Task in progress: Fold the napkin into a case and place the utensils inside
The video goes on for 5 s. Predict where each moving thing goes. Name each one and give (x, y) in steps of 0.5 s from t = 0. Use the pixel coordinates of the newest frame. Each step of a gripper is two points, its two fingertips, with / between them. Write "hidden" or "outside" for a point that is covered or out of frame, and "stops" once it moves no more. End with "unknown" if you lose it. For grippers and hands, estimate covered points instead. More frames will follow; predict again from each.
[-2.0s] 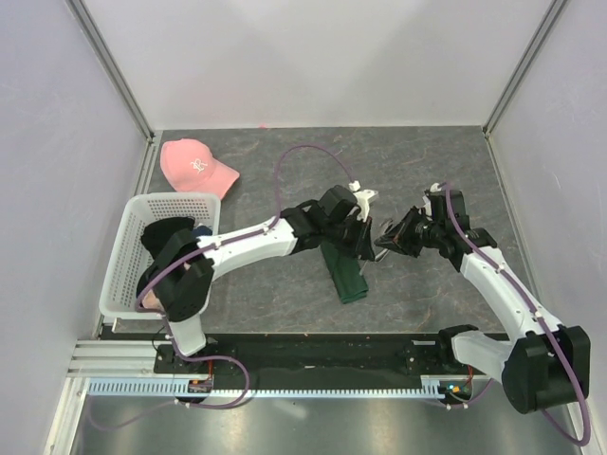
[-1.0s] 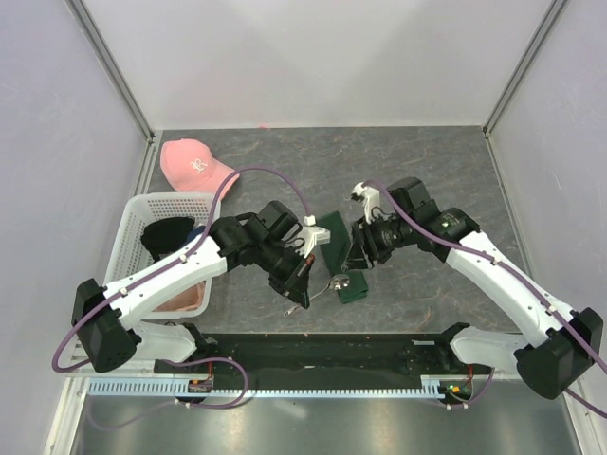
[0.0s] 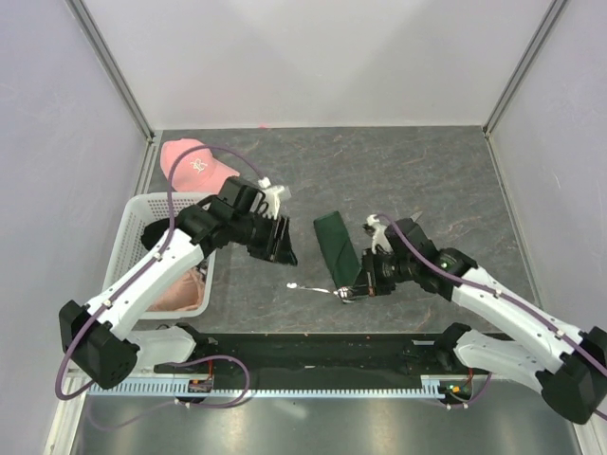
silver spoon: (322, 290) (356, 277) (363, 271) (360, 270) (357, 268) (353, 262) (348, 254) stops
robot's left gripper: (288, 260)/(297, 263) (322, 233)/(322, 233) (332, 218)/(332, 218) (328, 220)/(328, 220) (326, 224)/(326, 224) (326, 224)/(326, 224) (326, 226)/(326, 226) (325, 221)/(327, 220) (333, 221)/(339, 221) (338, 251)/(348, 253) (347, 250)/(362, 254)
robot's right gripper: (348, 295)/(348, 295) (374, 292)/(374, 292) (372, 289)/(372, 289) (366, 285)/(366, 285) (365, 285)/(365, 285) (360, 276)/(360, 276) (354, 268)/(355, 269) (348, 256)/(364, 273) (393, 231)/(413, 239) (393, 241)/(403, 245) (394, 241)/(394, 241)

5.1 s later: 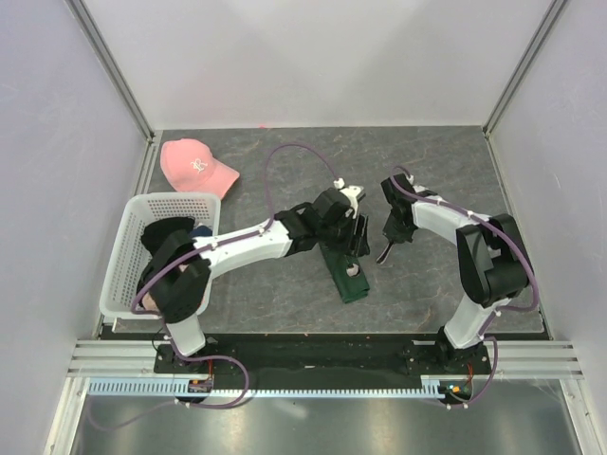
silver table knife: (396, 236) (396, 234) (397, 234) (398, 236) (399, 239) (399, 241) (399, 242) (399, 249) (399, 247) (394, 244) (373, 247)
robot's left gripper: (353, 247)/(369, 252) (375, 245)/(390, 251) (380, 250)/(387, 254) (388, 254)/(388, 254) (389, 258)/(389, 258) (388, 260)/(388, 260) (389, 260)/(389, 260) (384, 252)/(397, 258) (384, 254)/(397, 258) (395, 268)/(396, 268) (357, 264)/(357, 264)
robot's right gripper: (395, 241)/(395, 241) (396, 241)/(396, 241) (396, 241)/(396, 241) (399, 240)/(400, 242) (400, 234)/(409, 243) (400, 235)/(408, 241) (405, 240)/(405, 240) (401, 241)/(401, 241) (402, 241)/(402, 241) (399, 234)/(399, 234) (383, 224)/(400, 226)

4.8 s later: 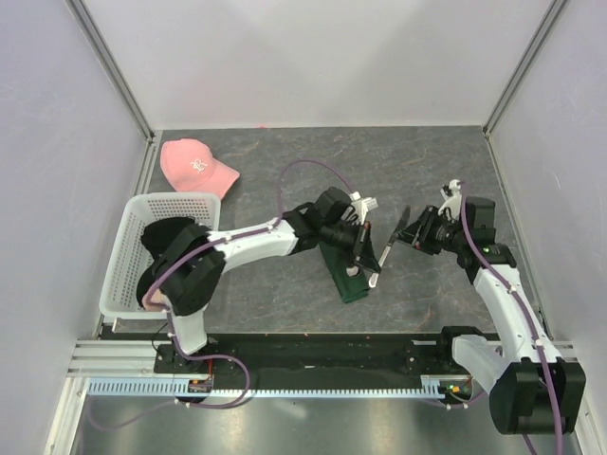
silver table knife: (390, 246) (343, 249) (325, 254) (322, 238) (326, 216) (331, 205) (317, 222) (309, 237) stops
robot's left gripper: (378, 270)/(378, 270) (327, 275)/(327, 275) (311, 286)/(311, 286) (272, 244)/(290, 247) (295, 223)/(302, 199) (305, 198)/(305, 194) (301, 203)/(301, 203) (302, 215)/(302, 215) stops
robot's right gripper: (394, 236)/(398, 237) (360, 226)/(379, 224) (329, 240)/(329, 240) (331, 208)/(331, 208) (331, 198)/(331, 198) (333, 201)/(333, 201) (324, 237)/(346, 228) (310, 255)/(328, 243) (312, 254)/(317, 251) (314, 252)/(314, 252) (340, 274)/(340, 274)

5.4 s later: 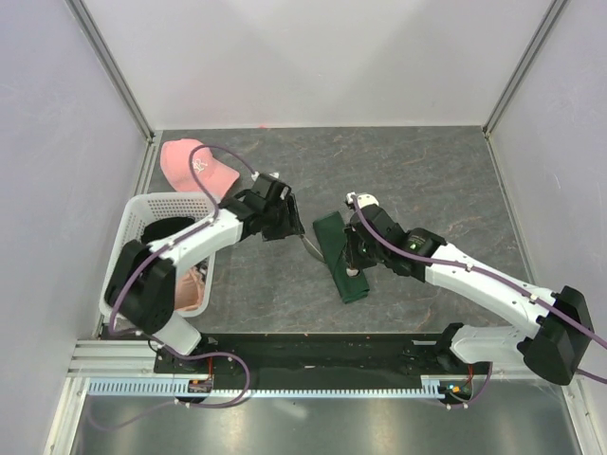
silver table knife: (304, 241) (304, 238) (303, 238) (288, 254) (283, 260) (283, 260) (283, 262) (283, 263) (280, 262) stops
robot's left gripper: (285, 235)/(302, 230) (284, 218)/(300, 214) (286, 223)/(293, 220) (274, 235)/(274, 235) (265, 242)/(268, 241) (260, 249)/(273, 243) (269, 245)/(269, 245) (270, 245)/(270, 245) (271, 243)/(271, 243) (265, 248)/(268, 245) (269, 252)/(273, 248)
robot's right gripper: (345, 258)/(345, 258) (345, 254)/(345, 254) (340, 249)/(340, 249) (310, 257)/(315, 256) (288, 256)/(296, 255) (301, 242)/(310, 240) (298, 265)/(311, 261) (280, 268)/(288, 266) (283, 262)/(283, 262) (278, 264)/(278, 264) (277, 260)/(277, 260)

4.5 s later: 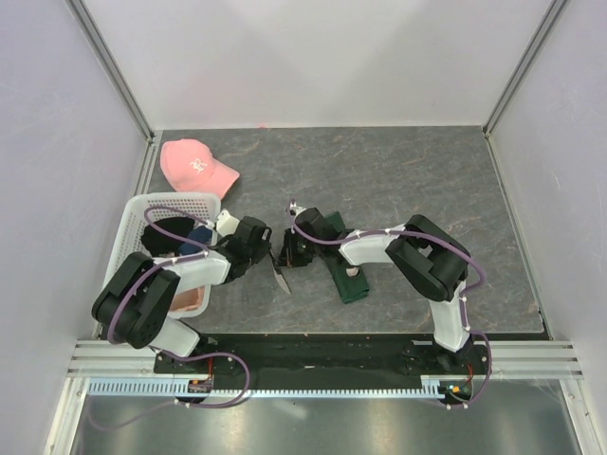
silver table knife: (275, 265) (276, 262) (278, 261) (282, 265) (330, 274) (361, 294) (363, 298) (356, 295) (352, 286) (351, 283) (350, 280)
robot's left gripper: (265, 247)/(268, 245) (269, 252)/(273, 248) (272, 249)/(272, 249) (268, 252)/(269, 252) (287, 228)/(290, 227) (323, 234)/(323, 234) (327, 227)/(327, 227) (322, 229)/(322, 229) (323, 230)/(323, 230) (322, 229)/(322, 229) (322, 222)/(322, 222)
robot's right gripper: (278, 264)/(278, 264) (276, 261)/(276, 261) (277, 259)/(277, 259) (275, 262)/(275, 262) (330, 276)/(330, 276) (361, 301)/(361, 301) (361, 304)/(361, 304) (354, 298)/(354, 298) (350, 289)/(350, 289) (348, 283)/(348, 283) (347, 282)/(347, 282)

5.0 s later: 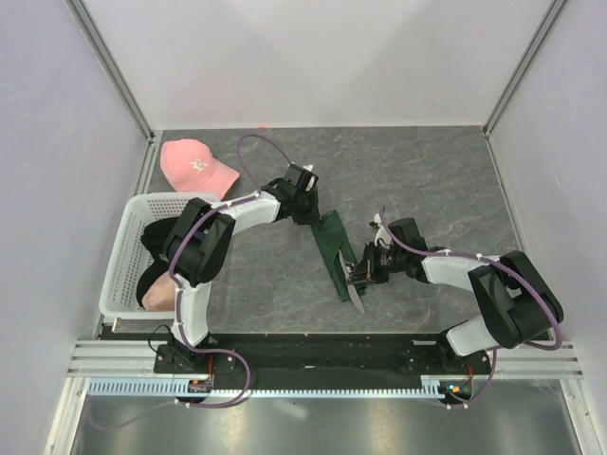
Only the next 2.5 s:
silver table knife: (350, 281) (344, 270) (338, 266) stops
robot's left gripper: (322, 222)/(322, 222) (323, 224)/(323, 224) (324, 224)/(324, 224) (323, 224)/(323, 224) (317, 211)/(323, 210) (307, 259)/(316, 261)
robot's right gripper: (347, 282)/(347, 282) (342, 272)/(342, 272) (336, 265)/(336, 265) (334, 263)/(338, 264) (340, 256)/(351, 258) (365, 250)/(390, 249)

